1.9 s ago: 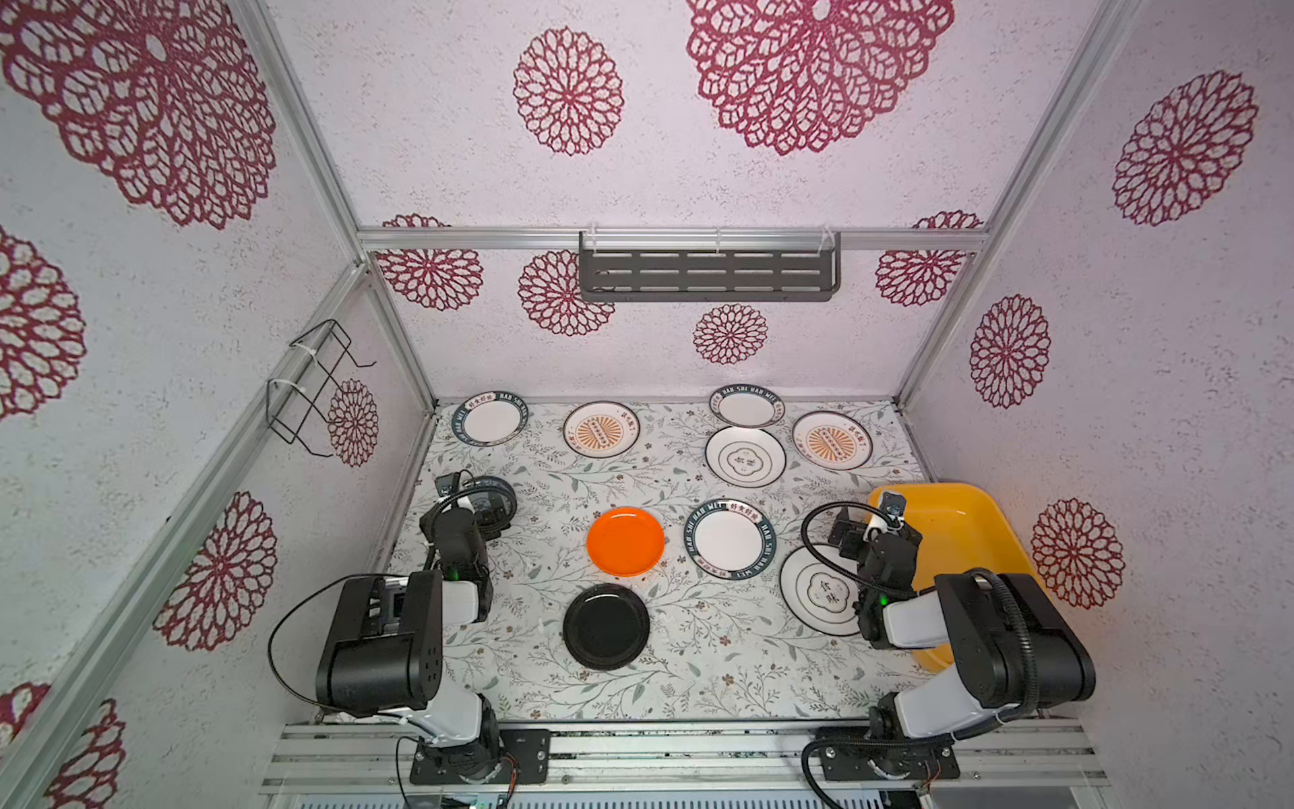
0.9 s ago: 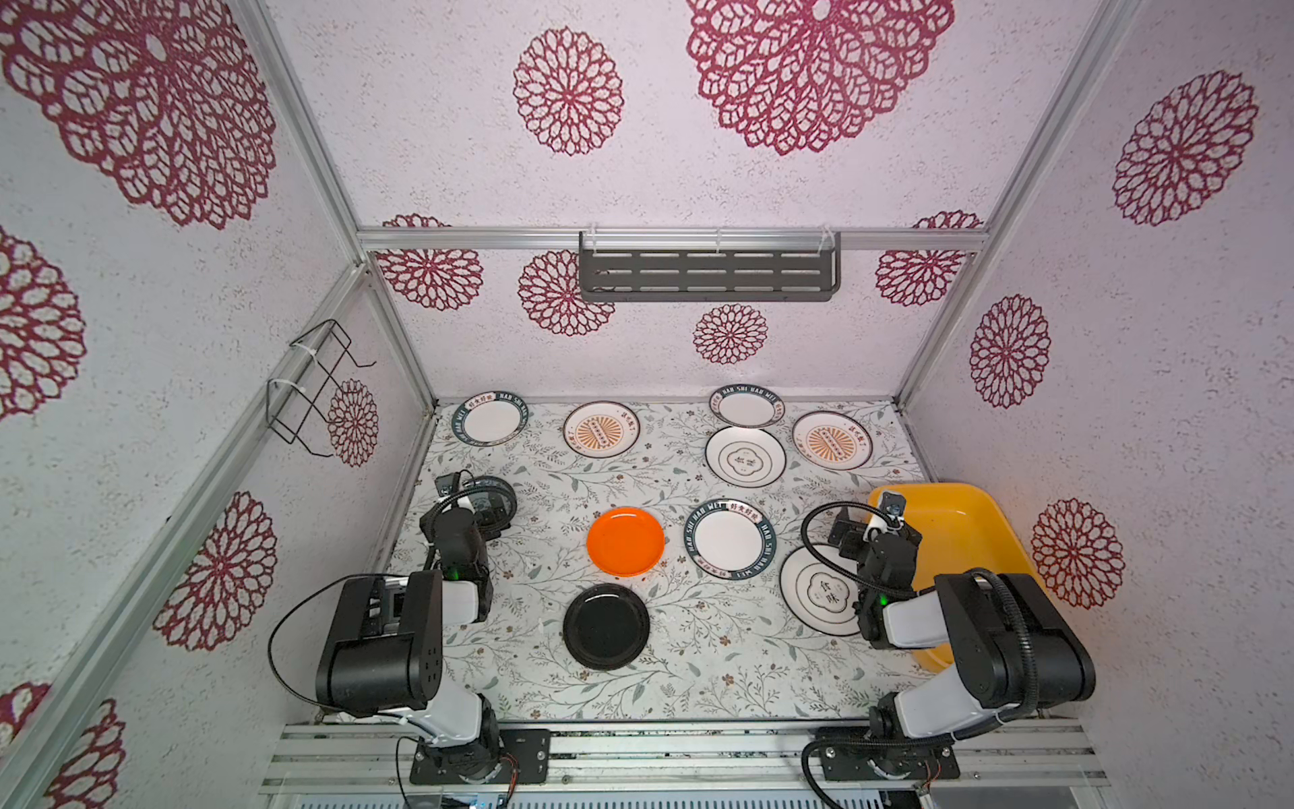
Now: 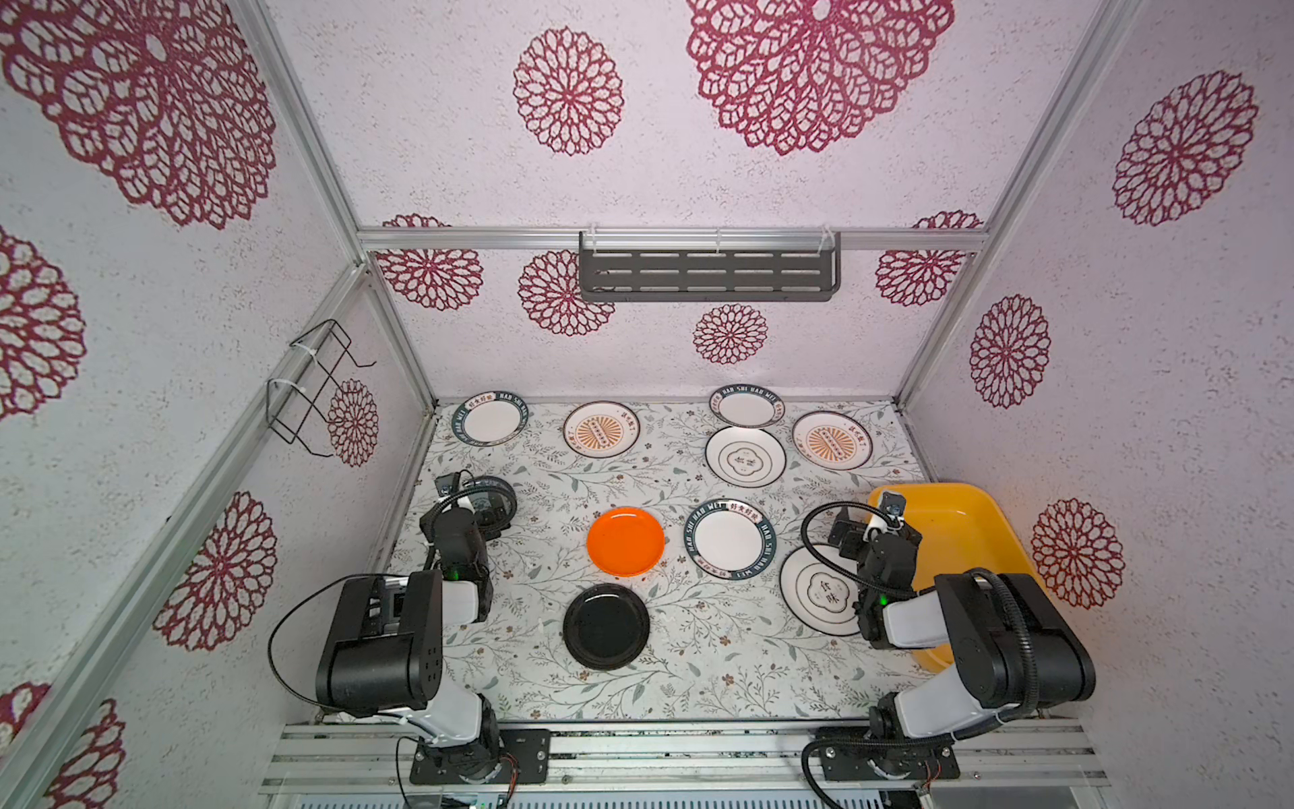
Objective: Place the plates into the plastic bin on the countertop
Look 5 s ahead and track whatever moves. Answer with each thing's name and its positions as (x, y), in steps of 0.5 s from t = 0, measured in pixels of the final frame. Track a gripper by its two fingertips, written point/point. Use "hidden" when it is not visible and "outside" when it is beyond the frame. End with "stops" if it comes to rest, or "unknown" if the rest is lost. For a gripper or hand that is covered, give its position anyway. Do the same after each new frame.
robot's left gripper: (440, 507)/(489, 492) (436, 496)/(487, 481) (499, 421)/(546, 400) (611, 457)/(646, 428) (612, 425)/(641, 397) (652, 467)/(690, 448) (664, 490)/(704, 481) (677, 485)/(714, 476) (663, 464)/(701, 454) (621, 429)/(657, 414) (614, 429)/(651, 412)
robot's right gripper: (846, 505)/(896, 518) (842, 503)/(893, 512) (840, 443)/(880, 462) (774, 458)/(795, 481) (766, 438)/(779, 455) (776, 437)/(812, 461) (792, 469)/(831, 497) (795, 459)/(827, 487) (781, 458)/(801, 484) (772, 459)/(781, 475) (774, 467)/(775, 467)

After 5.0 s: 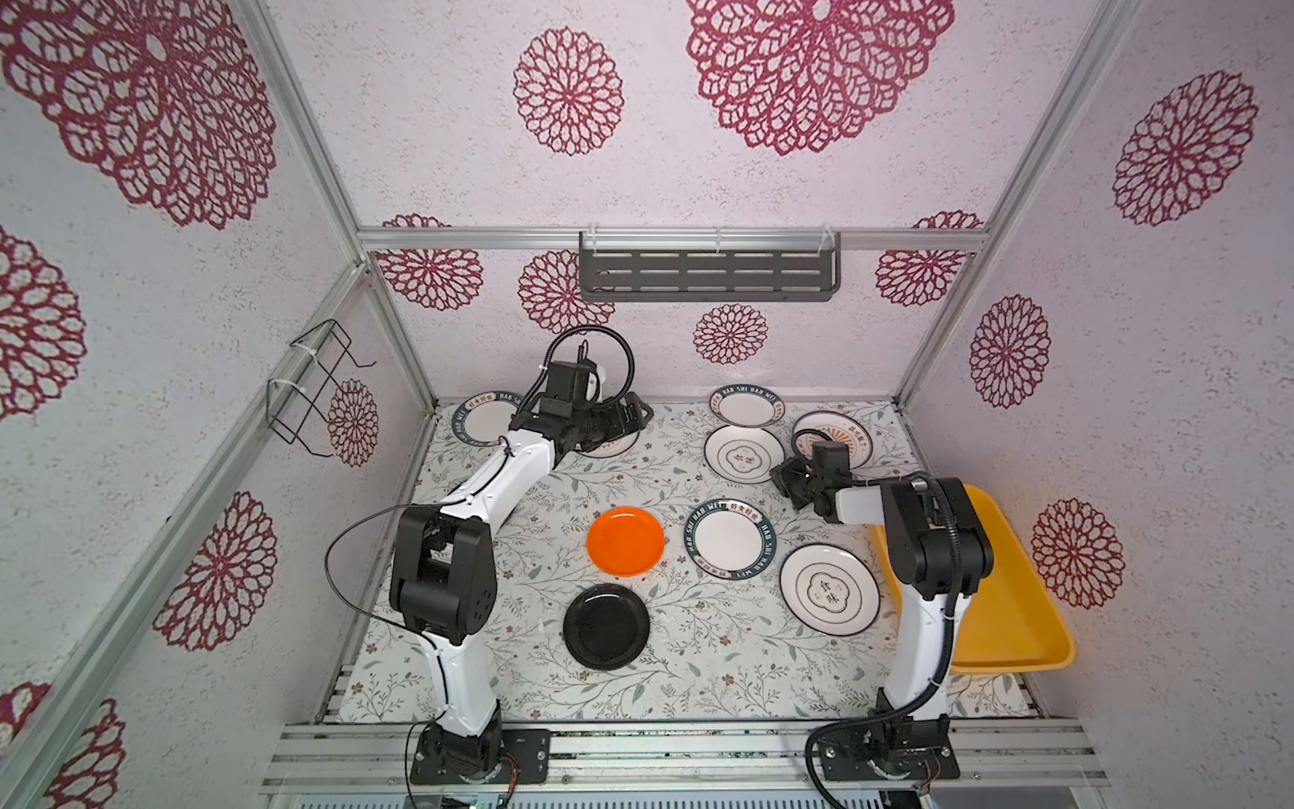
white plate with thin dark rim: (744, 453) (800, 462) (857, 470) (911, 489) (955, 546) (952, 554) (942, 551) stops
robot's left gripper: (614, 429)/(651, 412) (618, 434)/(654, 416) (658, 446)/(695, 434) (690, 454)/(728, 446) (688, 450)/(727, 443) (685, 451)/(723, 443) (681, 451)/(720, 442) (679, 452)/(719, 442) (676, 474)/(715, 467) (670, 518)/(707, 514) (678, 521)/(707, 518)
robot's right gripper: (774, 467)/(775, 467) (794, 489)/(794, 489) (835, 483)/(836, 483) (954, 519)/(954, 520) (991, 581)/(991, 582) (981, 579)/(981, 580) (970, 576)/(970, 577) (969, 558)/(976, 585) (926, 507)/(953, 544) (885, 498)/(917, 531) (870, 482)/(900, 514)

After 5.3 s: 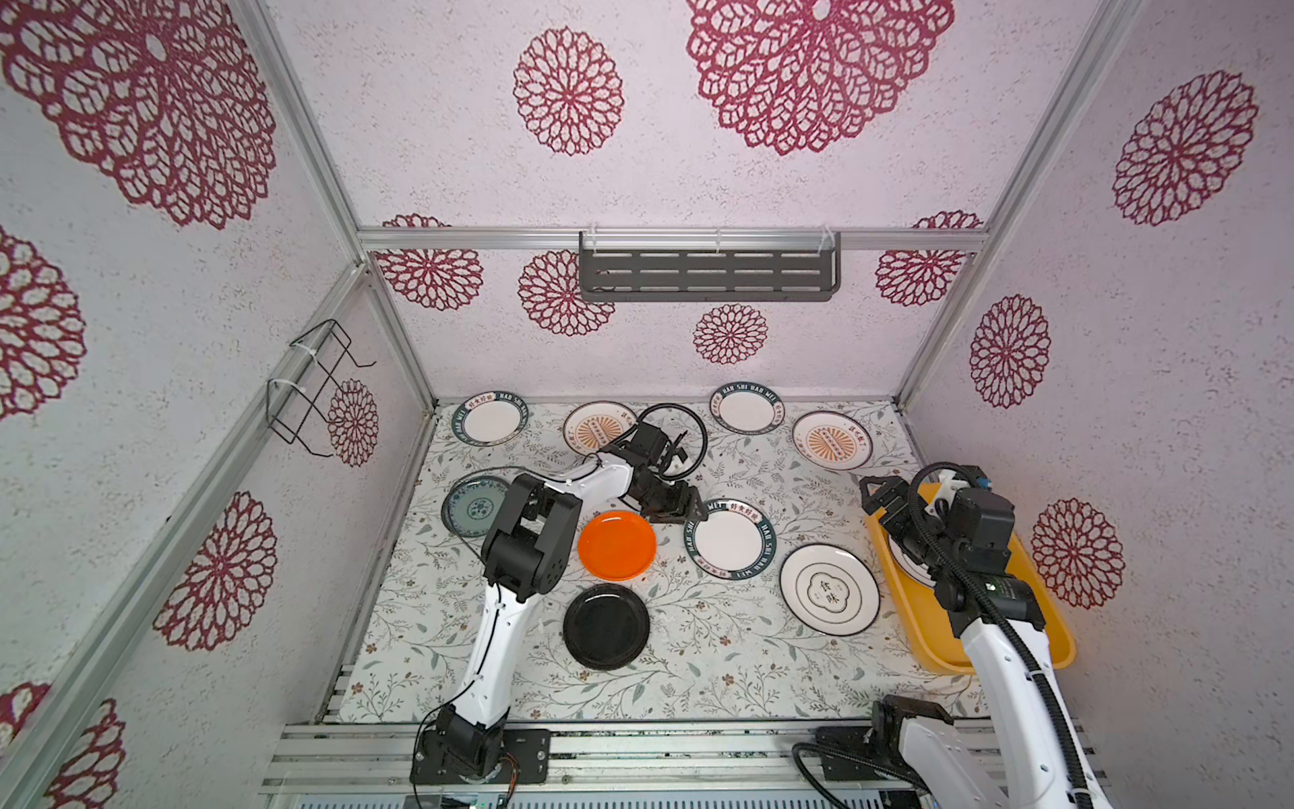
white plate with green lettered rim: (730, 538) (737, 537) (734, 513) (728, 487) (728, 477) (728, 469) (734, 483) (831, 467) (910, 506) (940, 535) (937, 544)
robot's left gripper: (686, 522)/(708, 519) (698, 525)/(702, 525) (696, 512)/(698, 512) (686, 471)/(688, 470) (689, 468)/(691, 468) (687, 464)/(690, 463) (662, 455)/(691, 442) (691, 447)/(731, 437) (701, 434)/(742, 427) (680, 420)/(723, 412) (665, 415)/(708, 406)
robot's right gripper: (863, 480)/(892, 512) (858, 479)/(886, 512) (834, 484)/(859, 515) (782, 483)/(804, 505) (762, 481)/(776, 495) (765, 475)/(766, 476) (772, 488)/(773, 489) (868, 483)/(869, 484) (961, 518)/(962, 519) (977, 562)/(977, 563) (970, 567)/(970, 568)

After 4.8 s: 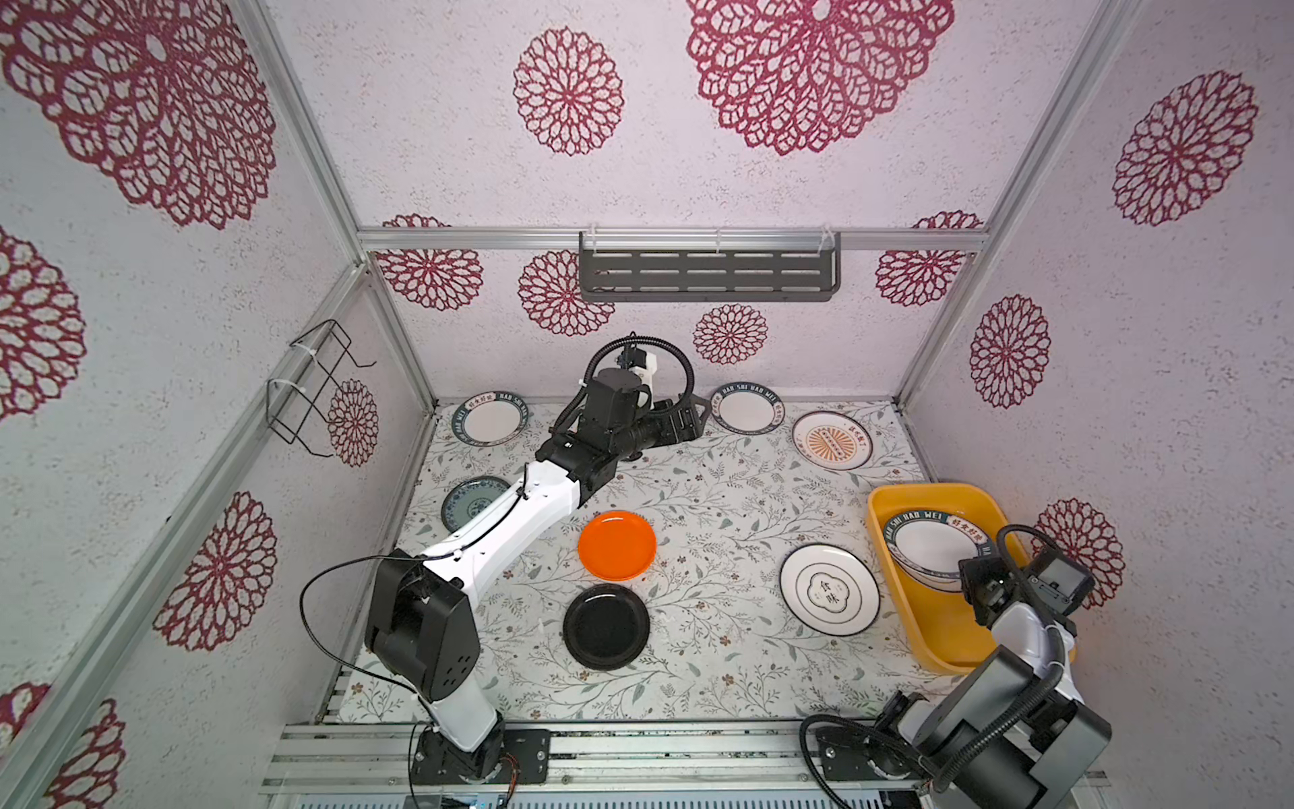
white plate with thin dark rim: (829, 589) (829, 589) (829, 589) (829, 589) (829, 589) (829, 589) (829, 589) (830, 590) (833, 592) (804, 573) (756, 500)
robot's left gripper: (667, 415)/(710, 406) (663, 414)/(706, 404) (663, 406)/(707, 396) (660, 414)/(704, 404) (672, 439)/(713, 430) (727, 505)/(765, 501) (756, 544)/(792, 542) (784, 566)/(812, 565) (790, 576)/(797, 576) (768, 566)/(770, 565) (710, 492)/(712, 491)
robot's right gripper: (971, 565)/(971, 567) (969, 564)/(970, 569) (965, 555)/(973, 579) (961, 543)/(978, 585) (920, 505)/(946, 544) (881, 496)/(908, 532) (886, 487)/(918, 522) (891, 495)/(926, 532) (898, 498)/(935, 536) (898, 494)/(933, 531) (862, 497)/(887, 528)

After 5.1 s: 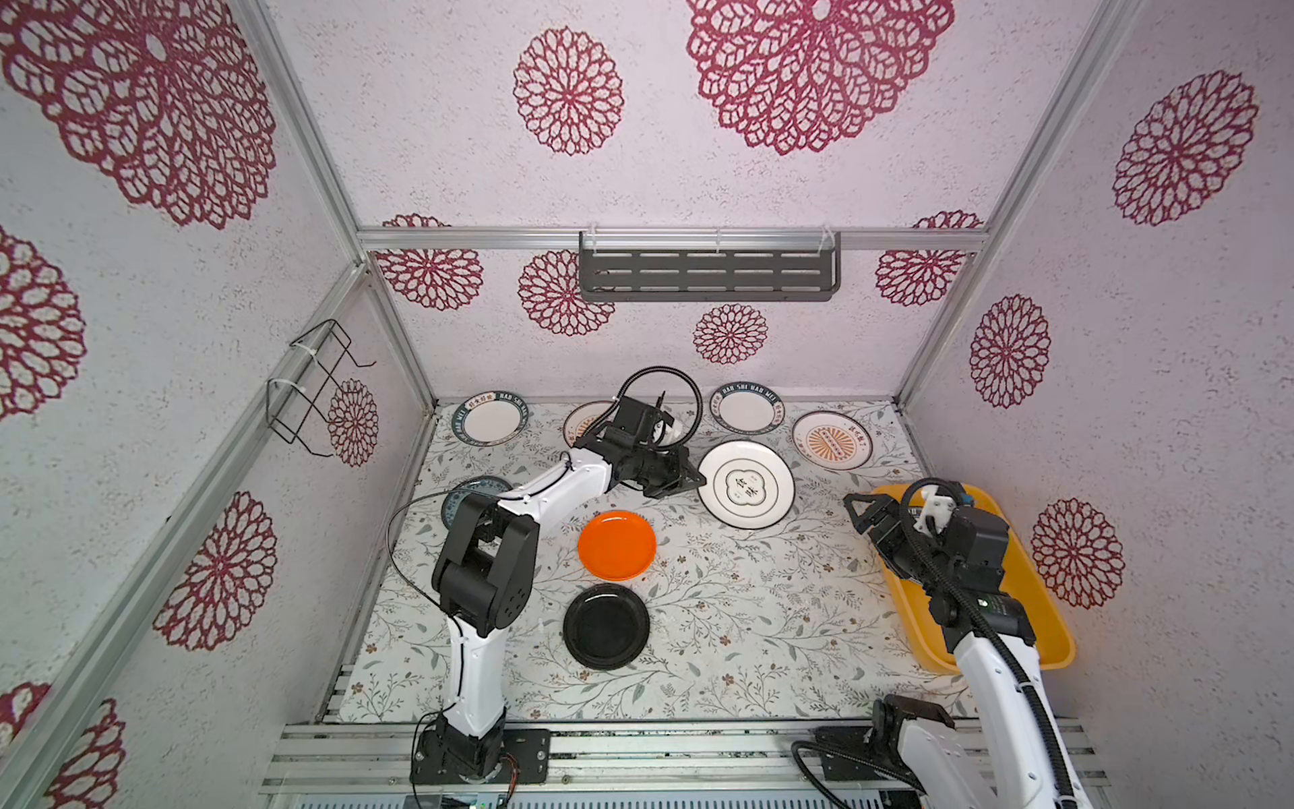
white plate with thin dark rim: (746, 483) (740, 472) (745, 474) (753, 478) (798, 487) (879, 502) (908, 519) (937, 536) (938, 543) stops
robot's left gripper: (704, 483)/(706, 482) (697, 473)/(699, 472) (704, 477)/(705, 476) (696, 479)/(715, 466) (690, 461)/(722, 449) (714, 455)/(751, 447) (710, 438)/(744, 427) (705, 433)/(738, 419) (695, 426)/(728, 410) (692, 427)/(725, 411) (657, 445)/(695, 428)
robot's right gripper: (845, 498)/(869, 526) (775, 497)/(792, 514) (780, 485)/(785, 492) (785, 483)/(785, 484) (839, 492)/(839, 494) (927, 521)/(927, 522) (994, 546)/(994, 548) (989, 561)/(989, 563) (965, 561)/(965, 563) (961, 545)/(968, 574) (954, 536)/(972, 577)

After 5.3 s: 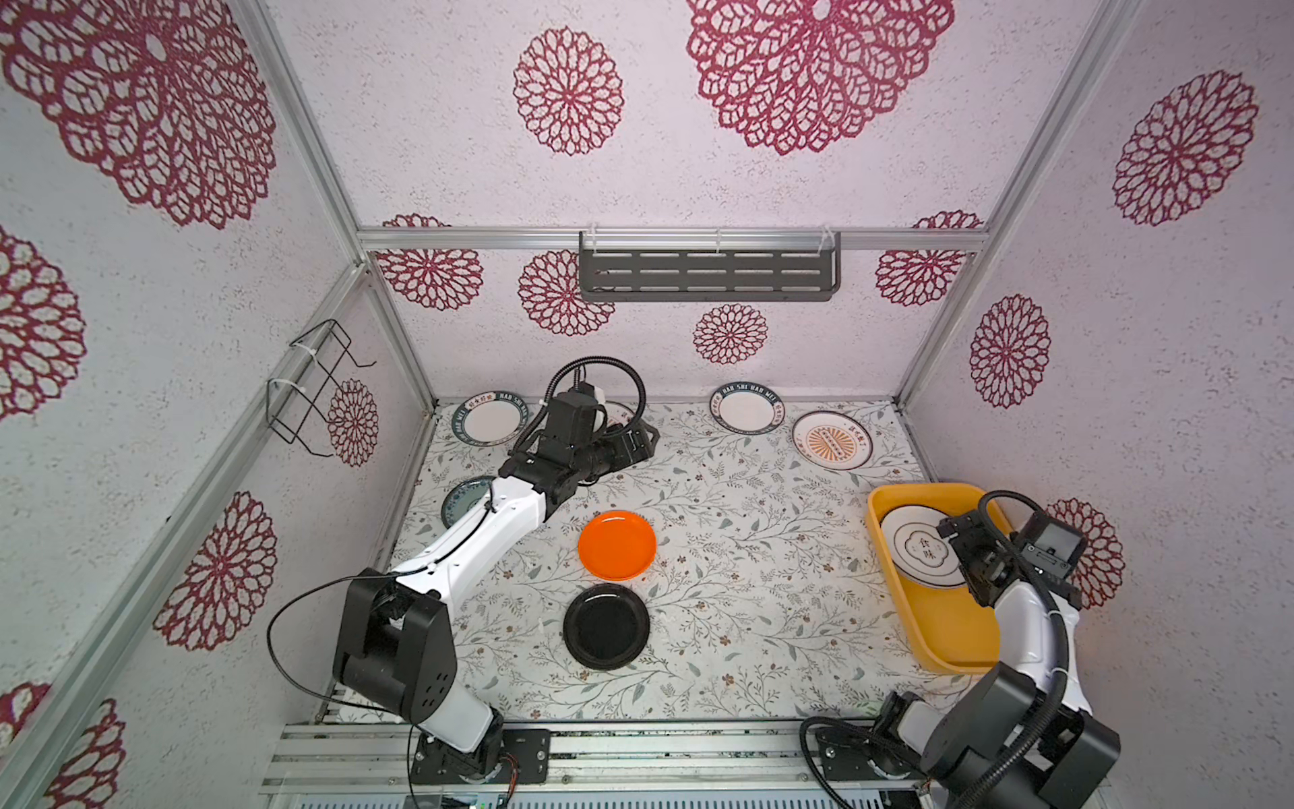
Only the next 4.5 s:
white plate with orange sunburst: (601, 429) (601, 429) (601, 429) (601, 429) (601, 429) (601, 429) (603, 427) (603, 430) (630, 435) (690, 447)
robot's left gripper: (616, 452)/(656, 434) (564, 492)/(604, 469) (538, 495)/(572, 464) (550, 471)/(577, 439) (569, 462)/(587, 431) (576, 452)/(585, 433) (580, 451)/(582, 446) (581, 448)/(582, 446) (588, 460)/(589, 458) (670, 463)/(671, 461)
robot's right gripper: (945, 517)/(970, 562) (884, 472)/(915, 506) (762, 449)/(791, 474) (692, 417)/(724, 439) (695, 391)/(723, 411) (701, 389)/(733, 411) (717, 397)/(752, 421) (731, 406)/(766, 430) (765, 416)/(798, 443) (767, 442)/(794, 465)

